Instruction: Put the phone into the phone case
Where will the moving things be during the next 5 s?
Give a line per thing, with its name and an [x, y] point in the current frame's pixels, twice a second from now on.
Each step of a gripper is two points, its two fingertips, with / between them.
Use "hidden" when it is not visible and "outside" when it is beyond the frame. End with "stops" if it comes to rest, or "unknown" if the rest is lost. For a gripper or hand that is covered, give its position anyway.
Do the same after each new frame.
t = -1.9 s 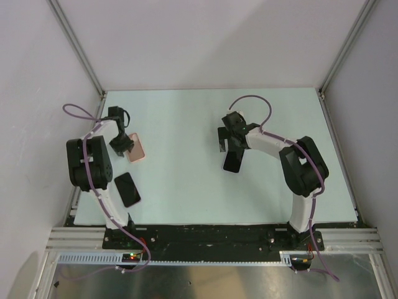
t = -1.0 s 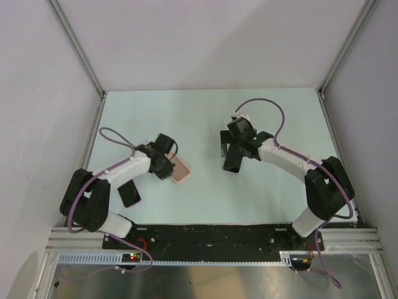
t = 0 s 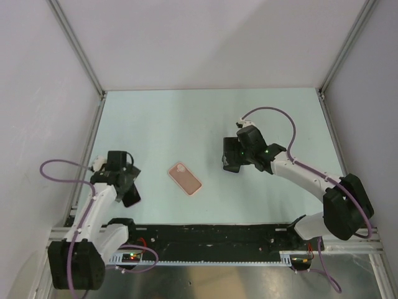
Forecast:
pink phone case: [185, 178] [185, 178] [185, 178] [185, 178] [185, 178] [185, 178] [185, 178] [185, 178] [185, 178] [184, 177] [177, 172]
black phone: [127, 189] [127, 189] [127, 189] [129, 189] [137, 184] [139, 183] [139, 183] [139, 183] [144, 184] [153, 187] [164, 191]
robot's left gripper: [122, 193]/[135, 175] [117, 199]/[132, 183] [120, 196]/[135, 181] [120, 196]/[132, 183] [137, 193]/[144, 182] [156, 198]/[164, 186] [115, 180]/[117, 174] [115, 178]/[115, 178] [127, 177]/[127, 177] [135, 182]/[135, 182] [146, 184]/[146, 184]
robot's right gripper: [223, 159]/[243, 158] [226, 159]/[246, 159] [225, 159]/[244, 158] [224, 159]/[243, 158] [223, 160]/[242, 159] [214, 167]/[232, 164] [210, 171]/[227, 167] [201, 179]/[218, 173] [200, 186]/[216, 183] [198, 190]/[203, 189] [193, 176]/[198, 175]

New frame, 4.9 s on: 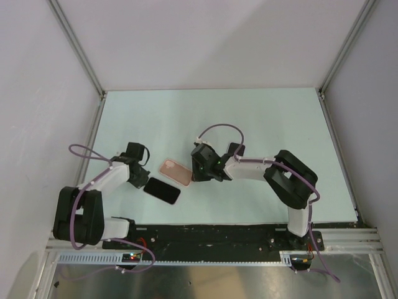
pink phone case: [177, 172] [176, 171] [175, 171] [175, 171] [175, 171] [175, 171] [176, 170] [177, 170] [177, 170] [183, 172] [185, 174]
black phone: [162, 191] [173, 196] [175, 197] [174, 197] [174, 198] [174, 197] [178, 193] [182, 189] [186, 185] [192, 177] [195, 179]
robot's left gripper: [144, 183]/[144, 183] [156, 189]/[156, 189] [151, 184]/[152, 183] [145, 170]/[148, 166] [145, 169]/[149, 164] [151, 168]/[156, 164] [154, 169]/[159, 166] [157, 168]/[161, 166] [160, 167]/[160, 167] [166, 169]/[166, 169] [169, 170]/[169, 170]
robot's right gripper: [193, 178]/[197, 178] [196, 175]/[210, 172] [180, 197]/[194, 183] [176, 208]/[186, 190] [175, 209]/[184, 191] [177, 205]/[184, 192] [183, 199]/[191, 187] [186, 198]/[194, 185] [187, 192]/[196, 180] [192, 185]/[201, 174] [195, 188]/[204, 176]

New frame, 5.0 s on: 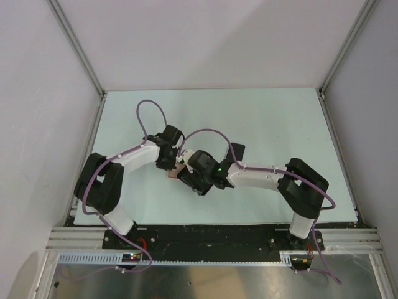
black phone: [195, 179] [193, 179] [192, 182] [192, 179] [192, 174] stops
robot's left gripper: [169, 170]/[169, 170] [168, 169]/[168, 169] [172, 173]/[172, 173] [168, 172]/[172, 174] [160, 161]/[165, 161] [162, 158]/[169, 157] [170, 148]/[179, 147] [190, 150]/[193, 150] [189, 158]/[191, 158] stops
robot's right gripper: [195, 187]/[204, 176] [194, 188]/[202, 176] [195, 190]/[202, 177] [194, 184]/[201, 171] [193, 180]/[201, 167] [190, 182]/[199, 166] [190, 172]/[203, 157] [202, 185]/[209, 182] [200, 196]/[205, 194] [204, 188]/[209, 186] [205, 185]/[211, 184]

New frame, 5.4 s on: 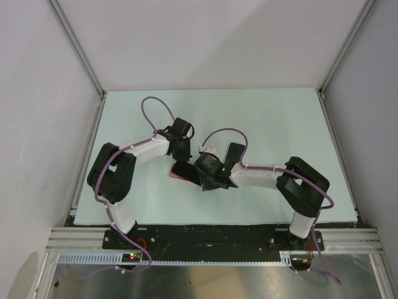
robot's left gripper: [188, 160]/[189, 160] [188, 160]/[188, 160] [187, 159]/[187, 159] [186, 161]/[186, 161] [182, 149]/[183, 149] [182, 153]/[182, 153] [180, 160]/[180, 160] [171, 152]/[175, 151] [169, 163]/[173, 162] [170, 167]/[174, 166] [171, 167]/[174, 166]
robot's right gripper: [203, 187]/[211, 185] [199, 188]/[208, 185] [200, 181]/[209, 179] [201, 178]/[209, 176] [201, 180]/[209, 177] [201, 179]/[208, 177] [201, 178]/[209, 176] [199, 177]/[213, 173] [202, 166]/[217, 165] [202, 168]/[214, 167] [201, 169]/[211, 169]

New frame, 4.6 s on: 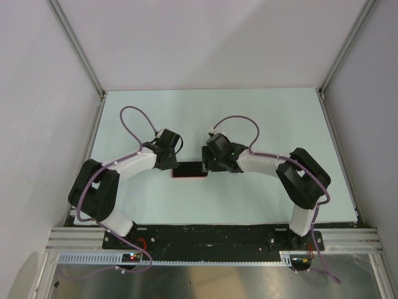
robot's right gripper: [202, 168]/[213, 168] [200, 169]/[209, 169] [203, 170]/[207, 169] [203, 170]/[207, 169] [203, 170]/[207, 169] [202, 170]/[207, 169] [202, 170]/[206, 169] [202, 171]/[205, 170] [202, 172]/[205, 171] [203, 174]/[206, 173] [204, 175]/[206, 174]

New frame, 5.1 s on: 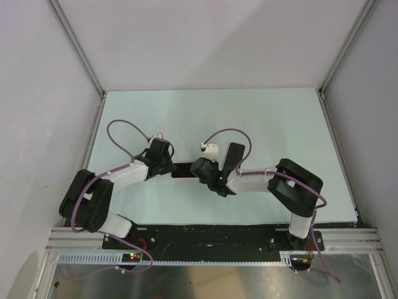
robot's left gripper: [172, 169]/[174, 168] [172, 169]/[175, 168] [172, 164]/[176, 163] [183, 179]/[183, 179] [180, 182]/[180, 182] [178, 172]/[178, 172] [176, 174]/[176, 174] [182, 182]/[183, 182] [180, 183]/[185, 182] [183, 184]/[185, 183] [184, 183]/[184, 183]
robot's right gripper: [203, 176]/[206, 175] [203, 187]/[212, 185] [204, 155]/[214, 153] [198, 160]/[205, 158] [199, 164]/[205, 162] [201, 184]/[208, 183] [204, 186]/[210, 184] [199, 182]/[204, 181] [198, 181]/[201, 181] stops

